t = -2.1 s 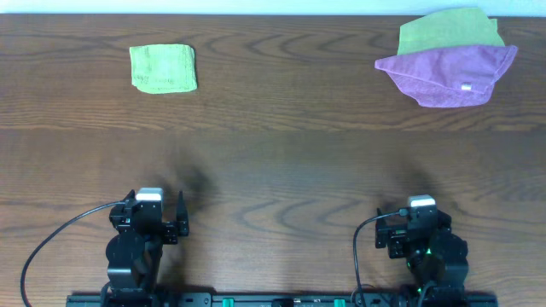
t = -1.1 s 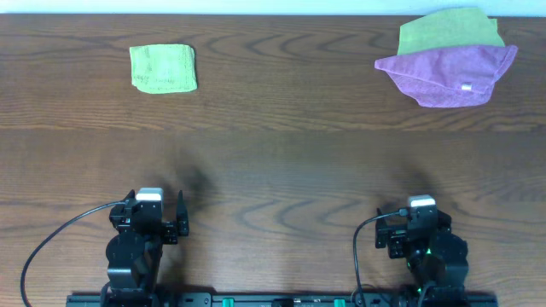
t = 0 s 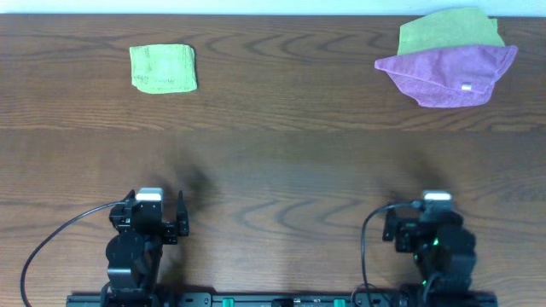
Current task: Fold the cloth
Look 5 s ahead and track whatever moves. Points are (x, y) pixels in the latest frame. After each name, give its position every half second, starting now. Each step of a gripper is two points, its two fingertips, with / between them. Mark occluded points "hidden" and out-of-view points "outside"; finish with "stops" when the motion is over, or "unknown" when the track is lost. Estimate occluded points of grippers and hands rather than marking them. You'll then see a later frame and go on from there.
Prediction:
purple cloth with white tag: (449, 75) (449, 75) (449, 75) (449, 75) (449, 75) (449, 75) (449, 75) (447, 75) (428, 92) (359, 123) (276, 155)
robot's right gripper: (390, 205)/(435, 206) (445, 126)/(493, 146) (494, 71)/(538, 98) (493, 75)/(529, 101) (481, 68)/(510, 91) (479, 72)/(500, 91) (486, 77)/(487, 78) (477, 71)/(477, 71) (444, 62)/(444, 62) (381, 95)/(381, 95) (275, 135)/(275, 135)

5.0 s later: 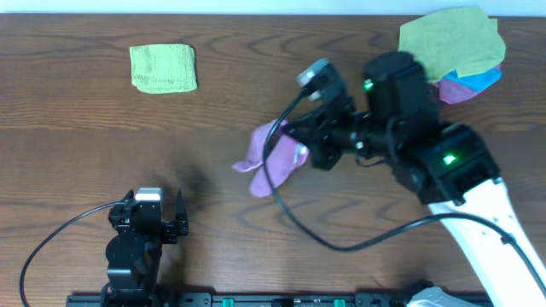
purple cloth with white tag: (275, 156) (302, 140) (328, 125) (328, 125) (328, 125) (328, 125) (328, 125) (329, 129) (336, 141) stops
robot's left gripper: (135, 191)/(179, 192) (135, 191)/(179, 192) (135, 191)/(179, 192) (135, 187)/(180, 188) (149, 164)/(193, 174) (191, 128)/(225, 134) (226, 136)/(252, 133) (240, 136)/(265, 133) stops
robot's right gripper: (280, 132)/(280, 132) (288, 114)/(288, 114) (358, 64)/(394, 58) (338, 100)/(369, 101) (331, 138)/(354, 141) (328, 160)/(351, 166) (326, 152)/(344, 161) (336, 155)/(336, 155) (354, 176)/(382, 185) (350, 182)/(372, 191) (344, 177)/(362, 188)

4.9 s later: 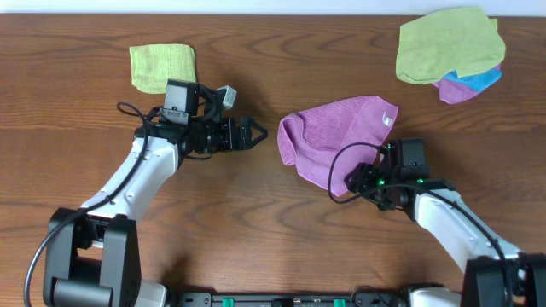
purple cloth with white tag: (336, 141) (338, 148) (341, 157) (344, 163) (344, 163) (343, 160) (340, 151) (335, 148) stops
robot's left gripper: (240, 137)/(266, 134) (241, 137)/(266, 133) (241, 137)/(266, 133) (241, 137)/(266, 133) (239, 147)/(265, 141) (249, 151)/(276, 148) (254, 154)/(281, 151) stops
robot's right gripper: (346, 179)/(364, 189) (350, 183)/(350, 183) (370, 173)/(387, 178) (371, 185)/(400, 194) (362, 203)/(372, 209) (368, 198)/(368, 198) (357, 163)/(358, 163) (318, 148)/(330, 147) (307, 137)/(327, 133) (320, 124)/(344, 121) (323, 140)/(348, 142)

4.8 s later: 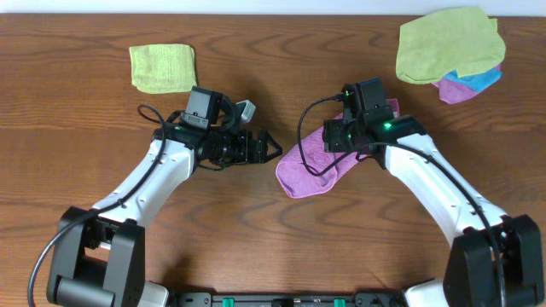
purple cloth with white tag: (335, 148) (335, 148) (335, 148) (336, 149) (338, 150) (340, 151) (340, 151) (339, 149) (337, 145) (334, 140) (326, 122)
robot's left gripper: (254, 154)/(281, 151) (254, 154)/(281, 151) (254, 154)/(281, 151) (253, 154)/(281, 150) (267, 164)/(294, 161) (268, 187)/(295, 179) (271, 192)/(295, 177) (277, 194)/(302, 177) (291, 191)/(297, 187) (291, 180)/(292, 180) (285, 102)/(286, 101)
robot's right gripper: (324, 136)/(348, 135) (319, 141)/(342, 145) (321, 140)/(334, 143) (335, 142)/(335, 142) (353, 153)/(353, 153) (362, 156)/(362, 156) (362, 158)/(362, 158) (360, 159)/(360, 159) (361, 158)/(361, 158) (362, 156)/(362, 156) (359, 118)/(359, 118)

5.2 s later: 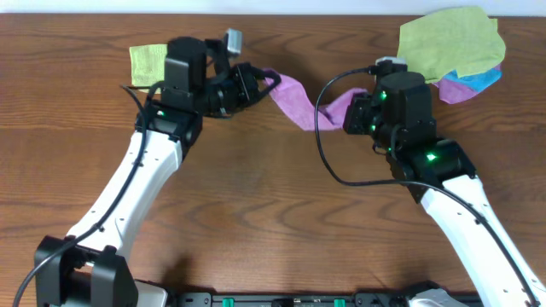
purple cloth with white tag: (317, 104) (310, 85) (306, 69) (305, 59) (301, 98) (298, 116) (302, 140) (306, 162) (307, 156) (305, 150) (305, 147)
robot's left gripper: (276, 77)/(276, 77) (255, 53)/(256, 52) (254, 18)/(254, 18) (244, 51)/(244, 51) (241, 99)/(242, 99) (248, 139)/(248, 139) (252, 181)/(253, 181) (249, 199)/(250, 199) (258, 177)/(258, 176) (253, 141)/(254, 141) (246, 127)/(246, 126)
robot's right gripper: (355, 95)/(355, 95) (373, 64)/(373, 64) (363, 13)/(363, 13) (367, 43)/(367, 43) (359, 88)/(359, 88) (356, 142)/(356, 142) (361, 176)/(361, 176) (360, 206)/(360, 206) (362, 166)/(362, 166) (357, 141)/(357, 141) (352, 130)/(352, 130)

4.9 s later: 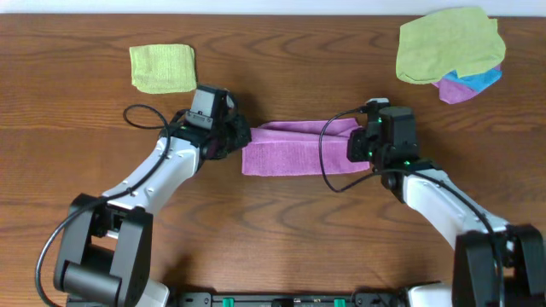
robot's left gripper: (248, 132)/(248, 132) (246, 125)/(247, 125) (237, 129)/(247, 124) (224, 137)/(240, 129) (237, 118)/(238, 117) (247, 128)/(247, 128) (247, 134)/(247, 134) (255, 127)/(255, 127) (266, 140)/(266, 140) stops
robot's right gripper: (353, 133)/(353, 133) (349, 119)/(349, 119) (348, 130)/(361, 129) (350, 126)/(372, 125) (360, 139)/(384, 146) (357, 143)/(375, 157) (351, 160)/(367, 175) (353, 160)/(369, 175) (354, 156)/(370, 173) (350, 146)/(364, 161) (342, 141)/(342, 141)

